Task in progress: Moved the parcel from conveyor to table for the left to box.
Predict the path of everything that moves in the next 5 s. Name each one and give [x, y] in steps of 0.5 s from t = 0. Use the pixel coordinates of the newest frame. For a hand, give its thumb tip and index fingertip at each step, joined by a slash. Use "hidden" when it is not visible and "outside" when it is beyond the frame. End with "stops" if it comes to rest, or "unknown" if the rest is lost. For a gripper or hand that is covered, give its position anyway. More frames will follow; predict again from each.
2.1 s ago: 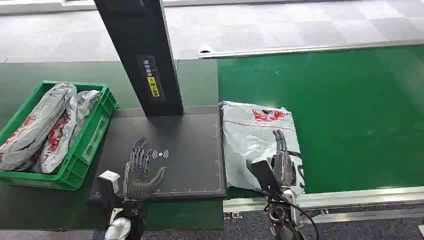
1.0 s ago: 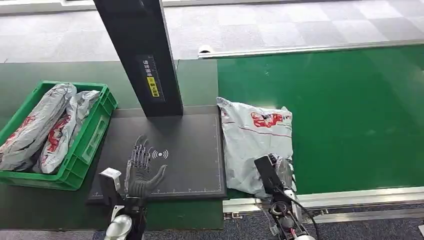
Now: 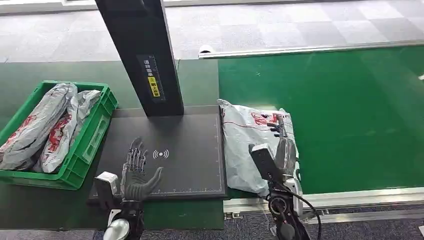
white plastic parcel with red and black print: [260, 149] [260, 149] [260, 149] [260, 149] [259, 149] [258, 149] [258, 149] [261, 138] [267, 120] [243, 122] [200, 136]
left robot hand: [162, 168]/[140, 138] [162, 166]/[141, 136] [163, 165]/[141, 134] [164, 164]/[142, 134] [166, 164]/[144, 133] [167, 163]/[146, 133] [167, 164]/[146, 133] [165, 164]/[143, 133] [160, 164]/[137, 133] [149, 161]/[122, 131] [133, 156]/[99, 128]
right robot hand: [250, 145]/[268, 124] [251, 157]/[271, 127] [252, 163]/[270, 135] [252, 167]/[272, 142] [254, 170]/[273, 144] [258, 170]/[275, 148] [264, 166]/[275, 153] [269, 156]/[279, 148] [272, 143]/[285, 136] [254, 142]/[266, 133] [222, 148]/[231, 136]

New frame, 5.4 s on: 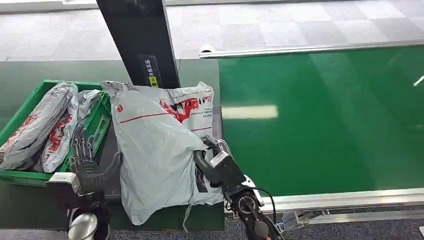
white plastic parcel with red and black print: [165, 147] [164, 160] [164, 166] [164, 166] [165, 166] [166, 166] [166, 166] [165, 166] [138, 136] [73, 92] [46, 93]
left robot hand: [120, 152]/[81, 125] [113, 145]/[73, 117] [122, 148]/[87, 114] [171, 176]/[164, 126] [191, 187]/[193, 143] [187, 177]/[187, 146] [183, 167]/[180, 148] [177, 156]/[171, 148] [141, 137]/[133, 127] [76, 86]/[63, 79] [44, 71]/[27, 66]
right robot hand: [197, 153]/[203, 139] [186, 160]/[199, 125] [184, 162]/[201, 118] [186, 161]/[203, 117] [189, 155]/[210, 114] [192, 152]/[216, 110] [195, 150]/[221, 106] [198, 148]/[227, 105] [203, 150]/[234, 107] [205, 149]/[237, 108] [202, 151]/[233, 109]

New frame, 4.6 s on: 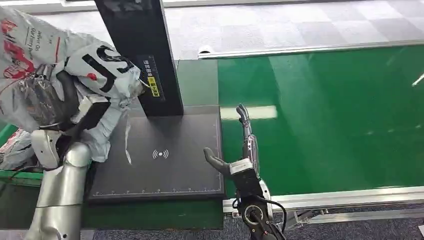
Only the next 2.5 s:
white plastic parcel with red and black print: [58, 83] [43, 96] [42, 112] [43, 117] stops
left robot hand: [62, 74]/[48, 68] [39, 71]/[22, 65] [45, 94]/[31, 89] [66, 105]/[49, 94] [89, 113]/[67, 92] [112, 120]/[85, 91]
right robot hand: [205, 149]/[238, 108] [201, 152]/[232, 109] [200, 152]/[230, 109] [204, 151]/[235, 109] [211, 150]/[242, 110] [217, 148]/[250, 111]

